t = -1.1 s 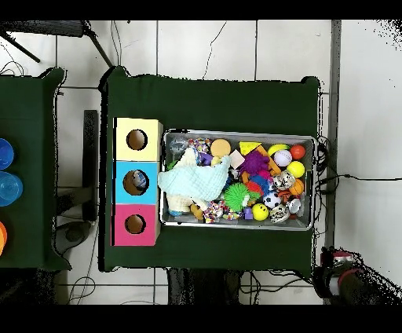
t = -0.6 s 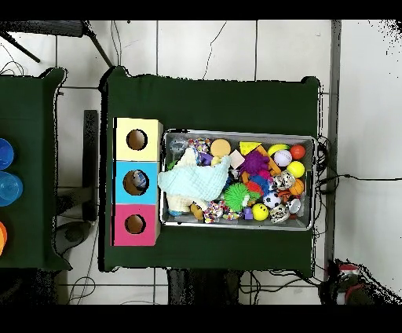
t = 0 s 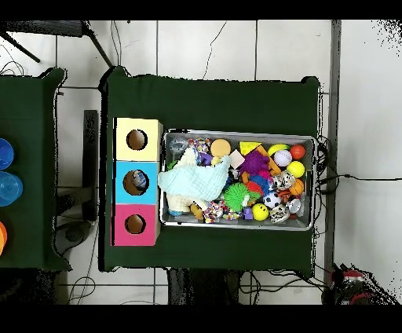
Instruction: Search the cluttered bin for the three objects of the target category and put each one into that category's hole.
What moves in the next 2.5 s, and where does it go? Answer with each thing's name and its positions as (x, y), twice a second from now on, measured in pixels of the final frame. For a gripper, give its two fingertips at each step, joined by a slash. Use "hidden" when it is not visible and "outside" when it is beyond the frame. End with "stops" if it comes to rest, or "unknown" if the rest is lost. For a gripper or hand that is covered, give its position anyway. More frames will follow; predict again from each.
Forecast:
gripper: (343, 268)/(345, 281) (326, 253)/(329, 265) (325, 253)/(328, 265) (322, 253)/(325, 266) (321, 256)/(324, 268) (321, 259)/(324, 271)

